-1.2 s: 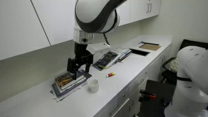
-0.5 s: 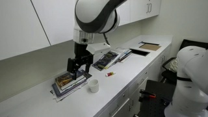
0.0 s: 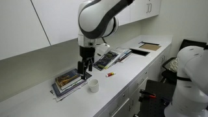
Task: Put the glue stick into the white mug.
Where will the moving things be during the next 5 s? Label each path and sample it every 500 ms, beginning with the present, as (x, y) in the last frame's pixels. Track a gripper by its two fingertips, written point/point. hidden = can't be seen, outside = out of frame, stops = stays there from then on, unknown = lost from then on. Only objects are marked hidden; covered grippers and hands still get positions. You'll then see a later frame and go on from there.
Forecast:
glue stick: (111, 74) (111, 75) (111, 75) (111, 75) (111, 75) (111, 75) (111, 75) (110, 74) (105, 74) (101, 73) (97, 73)
gripper: (90, 71)/(83, 79) (102, 69)/(102, 75) (105, 67)/(105, 73) (105, 66)/(105, 73) (106, 67)/(107, 73) (107, 69)/(107, 75) (106, 71)/(107, 76) (105, 74)/(106, 76) (101, 73)/(102, 75) (94, 71)/(95, 73) (91, 68)/(91, 70)

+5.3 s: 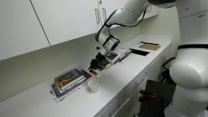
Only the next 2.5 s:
glue stick: (94, 73) (94, 77) (93, 81) (93, 82) (93, 84) (93, 85)
gripper: (89, 70)/(90, 72) (87, 75)/(88, 77) (88, 77)/(89, 79) (88, 80)/(89, 82) (89, 77)/(92, 82) (94, 76)/(97, 82)

